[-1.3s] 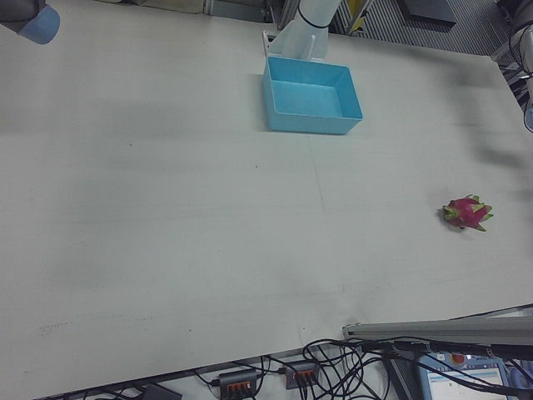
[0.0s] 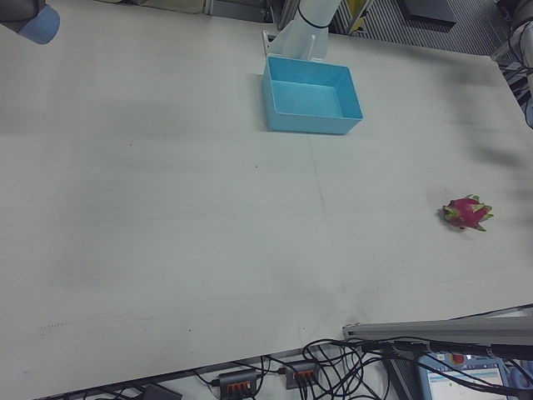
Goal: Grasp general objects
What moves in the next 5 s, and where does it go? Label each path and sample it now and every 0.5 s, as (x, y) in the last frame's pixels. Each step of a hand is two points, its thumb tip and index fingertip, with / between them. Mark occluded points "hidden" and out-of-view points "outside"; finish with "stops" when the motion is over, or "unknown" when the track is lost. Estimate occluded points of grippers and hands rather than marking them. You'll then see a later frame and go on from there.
white five-fingered robot hand: outside outside outside outside outside (484, 185)/(476, 230) (473, 188)/(464, 233) (464, 191)/(453, 234) (462, 190)/(449, 229) (463, 191)/(454, 216) (462, 190)/(454, 213)

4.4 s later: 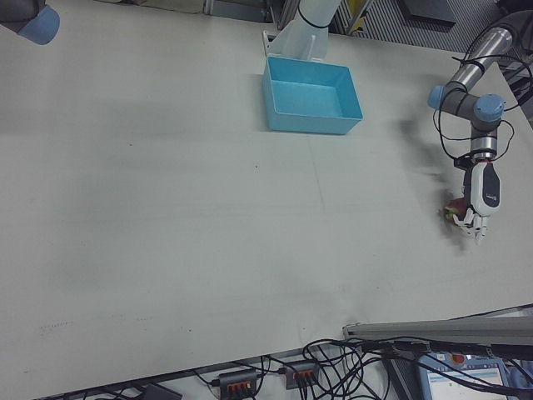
pink dragon fruit: (467, 211) (468, 209) (469, 207) (471, 200) (470, 192) (445, 170) (420, 149) (395, 127) (364, 101) (332, 75) (318, 91)
white five-fingered robot hand: (463, 191)/(454, 217) (462, 190)/(454, 214) (462, 189)/(455, 211) (462, 183)/(456, 202) (461, 172)/(457, 189) (437, 148)/(430, 161) (412, 124)/(403, 134) (387, 99)/(376, 107) (357, 71)/(343, 75) (326, 42)/(311, 44) (322, 48)/(294, 49)

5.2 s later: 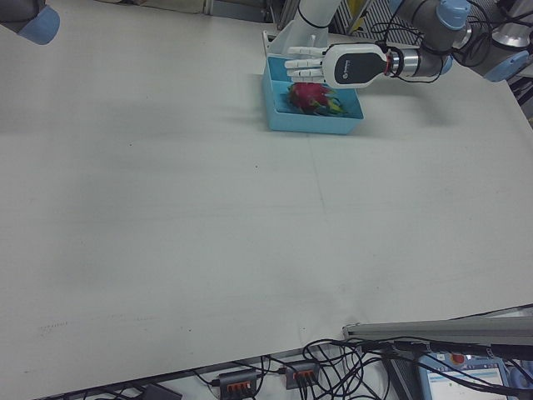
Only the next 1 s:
white five-fingered robot hand: (320, 50)/(288, 51) (375, 105)/(354, 108) (431, 159)/(419, 166)

